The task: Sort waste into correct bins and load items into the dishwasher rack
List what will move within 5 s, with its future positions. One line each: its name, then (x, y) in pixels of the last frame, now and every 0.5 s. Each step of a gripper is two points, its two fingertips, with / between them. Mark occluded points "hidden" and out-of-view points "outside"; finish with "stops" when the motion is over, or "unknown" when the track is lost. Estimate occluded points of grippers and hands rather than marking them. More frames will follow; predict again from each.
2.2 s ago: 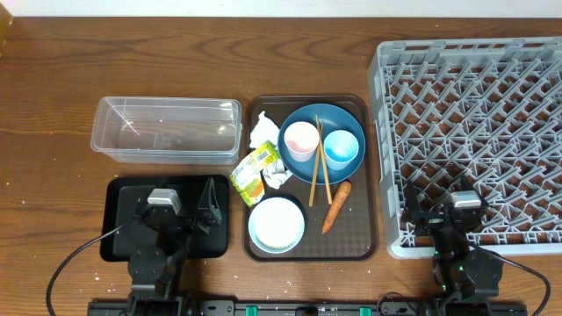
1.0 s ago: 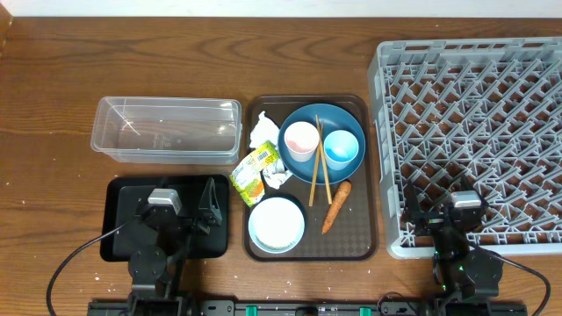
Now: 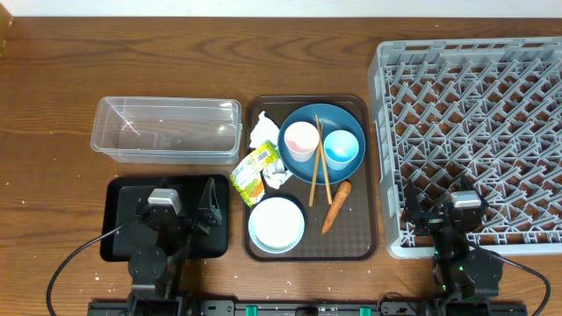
robot's left gripper: (168, 179)/(210, 179) (168, 180)/(210, 179) (181, 178)/(222, 184) (194, 199)/(233, 211) (173, 218)/(220, 215) (186, 197)/(221, 187) (207, 187)/(208, 187) (215, 190)/(216, 189) (281, 218)/(283, 218) (322, 255)/(324, 255) (316, 252)/(334, 257)

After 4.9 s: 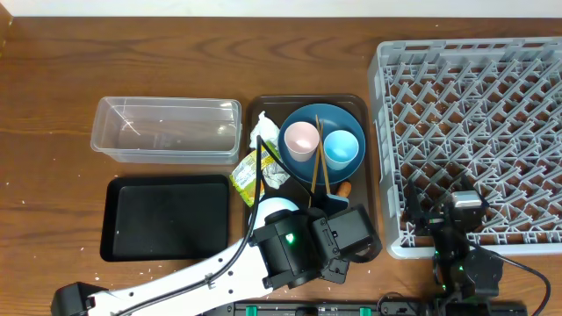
robot's left gripper: (317, 254)/(334, 258) (304, 226)/(325, 231) (315, 209)/(334, 212) (308, 203)/(319, 206) (294, 188)/(298, 189) (290, 185)/(306, 188) (298, 185)/(313, 188) (302, 186)/(314, 189) (238, 166)/(261, 165) (240, 162)/(262, 164) (243, 161)/(265, 165)

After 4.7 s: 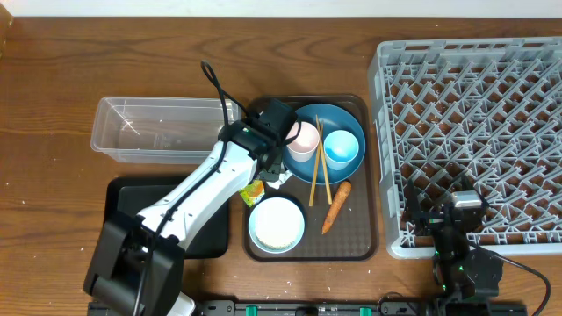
yellow-green snack wrapper: (254, 172) (254, 172) (254, 172) (253, 171) hidden hidden hidden hidden hidden hidden (172, 139)
robot's left gripper: (242, 164)/(263, 167) (244, 164)/(265, 168) (243, 166)/(263, 170) (250, 170)/(254, 170) (250, 161)/(251, 161) (230, 135)/(230, 135) (170, 122)/(172, 121) (159, 135)/(162, 130) (157, 134)/(167, 114) (189, 144)/(205, 130) (244, 162)/(264, 155)

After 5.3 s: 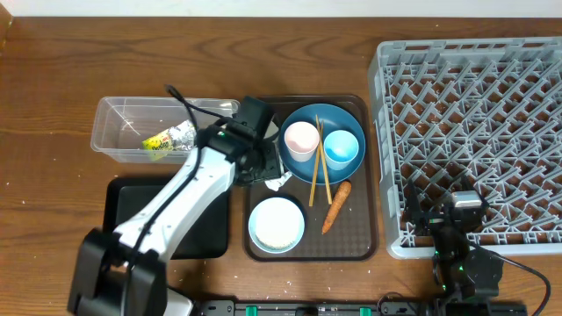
crumpled grey-white paper: (275, 171) (275, 171) (275, 171) (274, 173) (274, 175) (275, 175) hidden hidden hidden hidden (201, 136)
robot's left gripper: (254, 173)/(274, 168) (255, 177)/(275, 172) (263, 175)/(284, 172) (261, 175)/(281, 172) (269, 177)/(271, 176) (268, 159)/(269, 159) (207, 121)/(209, 121) (191, 129)/(196, 126) (187, 132)/(201, 125) (210, 130)/(226, 125) (249, 130)/(261, 131)

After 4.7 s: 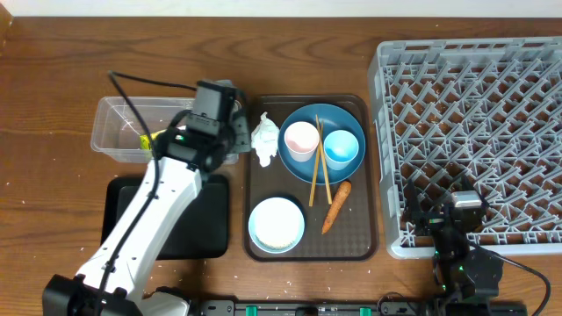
robot's left gripper: (226, 131)/(242, 128) (250, 131)/(262, 131) (256, 133)/(267, 134) (258, 134)/(269, 135) (258, 135)/(270, 136) (258, 134)/(270, 135) (260, 137)/(270, 138) (260, 137)/(271, 137) (264, 137)/(275, 139) stops

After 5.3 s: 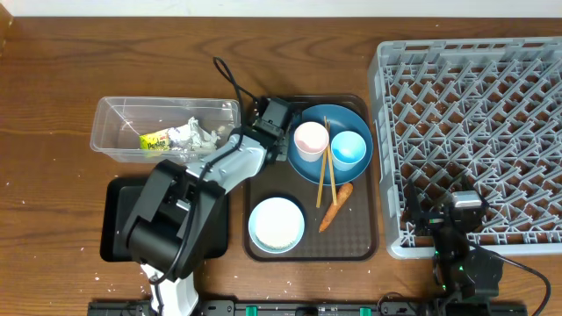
crumpled white napkin: hidden hidden hidden (216, 107) hidden (184, 132) stops
robot's left gripper: (259, 139)/(267, 140) (261, 132)/(262, 133) (246, 122)/(247, 122) (201, 119)/(202, 119) (193, 127)/(206, 123) (238, 127)/(252, 124) (264, 137)/(277, 135) (275, 142)/(287, 141) (276, 145)/(289, 144) stops

